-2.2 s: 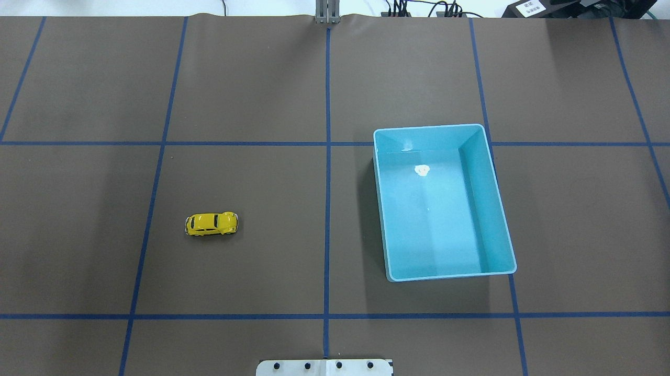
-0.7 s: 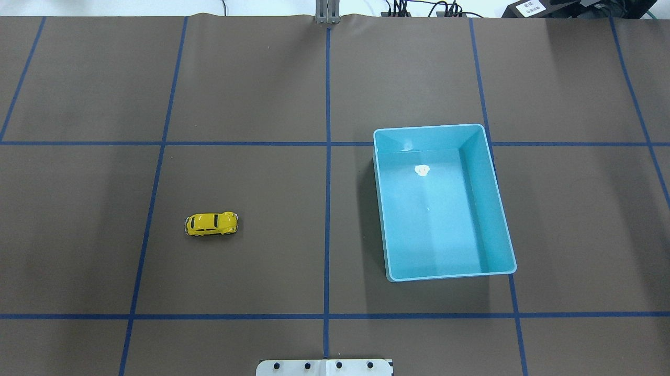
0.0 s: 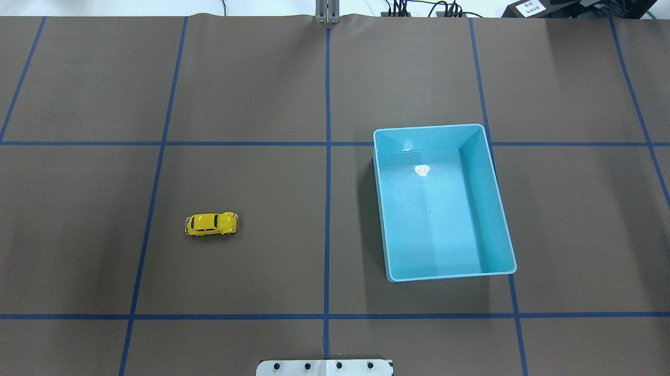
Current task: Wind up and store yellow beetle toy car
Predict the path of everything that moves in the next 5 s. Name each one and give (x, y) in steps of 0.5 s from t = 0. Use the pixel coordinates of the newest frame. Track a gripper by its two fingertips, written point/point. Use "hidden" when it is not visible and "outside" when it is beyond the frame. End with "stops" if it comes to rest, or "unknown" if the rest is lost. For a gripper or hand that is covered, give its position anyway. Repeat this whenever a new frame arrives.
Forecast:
robot's left gripper: outside outside (20, 81)/(56, 102) (114, 138)/(139, 174) (154, 166)/(164, 212) (189, 190)/(188, 237) (211, 194)/(208, 237) (221, 194)/(220, 234) (226, 201)/(223, 239) (226, 207)/(223, 245) (225, 208)/(222, 245)

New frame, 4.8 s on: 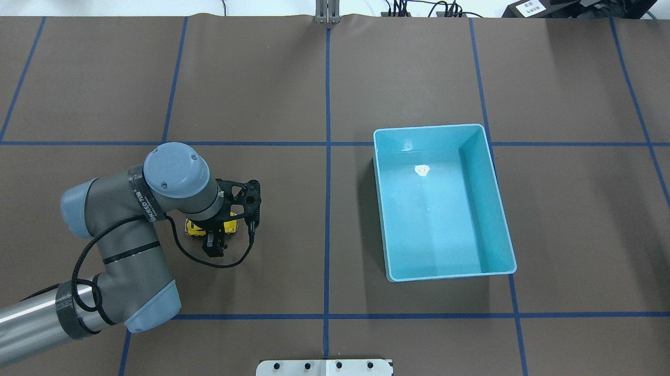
robot's left gripper: (225, 207)/(222, 245) (225, 208)/(222, 245) (228, 208)/(225, 242) (227, 212)/(226, 237) (226, 211)/(225, 232) (227, 209)/(226, 230) (234, 208)/(232, 229) (236, 207)/(233, 228) (231, 208)/(228, 229) (228, 211)/(224, 231) (219, 213)/(215, 234)

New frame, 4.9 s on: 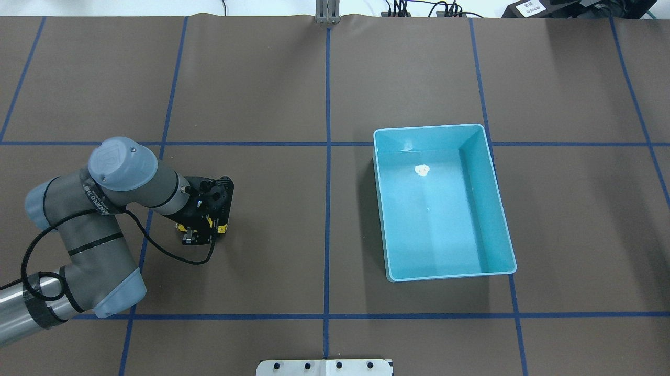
yellow beetle toy car: (202, 223) (190, 224) (177, 224) (162, 227) (160, 230) (239, 236) (343, 246) (351, 247) stops
robot's left gripper: (220, 213)/(216, 234) (209, 215)/(204, 235) (194, 217)/(190, 237) (179, 220)/(174, 240) (159, 217)/(153, 243) (141, 210)/(132, 248) (132, 203)/(123, 241) (118, 193)/(110, 230) (73, 165)/(77, 199) outside/(16, 175) outside
robot's right gripper: outside outside outside outside outside outside outside outside outside (650, 154)/outside (565, 140)/(597, 125)

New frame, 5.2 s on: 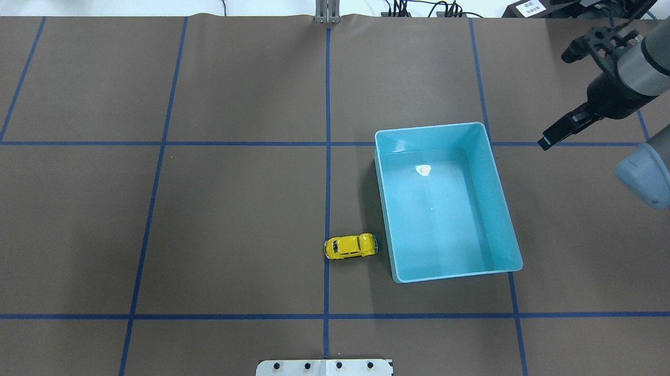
yellow beetle toy car: (351, 247) (351, 247) (351, 247) (351, 247) (351, 247) (351, 247) (351, 247) (351, 247) (351, 247) (350, 245) (351, 231)
robot's right gripper: (540, 147)/(572, 129) (479, 162)/(509, 136) (436, 191)/(462, 156) (385, 222)/(397, 179) (363, 250)/(367, 204) (357, 265)/(356, 222) (349, 263)/(345, 222) (346, 261)/(342, 224) (348, 260)/(344, 225) (346, 254)/(344, 235) (342, 247)/(339, 224)

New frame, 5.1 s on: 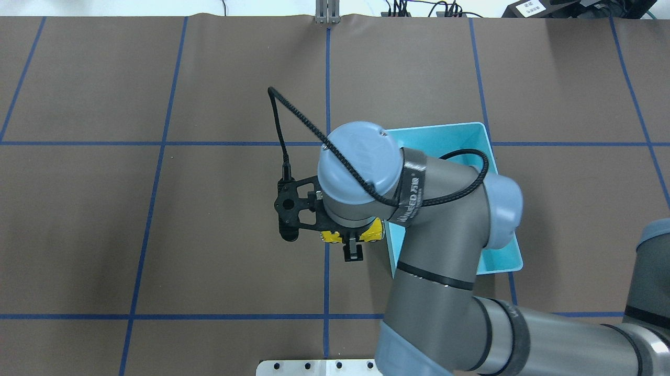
yellow beetle toy car: (352, 229) (412, 210) (452, 199) (449, 202) (442, 204) (439, 204) stops
robot's right gripper: (348, 241)/(346, 218) (420, 208)/(415, 185) (450, 208)/(444, 189) (446, 210)/(440, 192) (442, 212)/(437, 194) (441, 218)/(434, 193) (465, 210)/(456, 170) (557, 180)/(556, 139) (668, 165)/outside outside outside

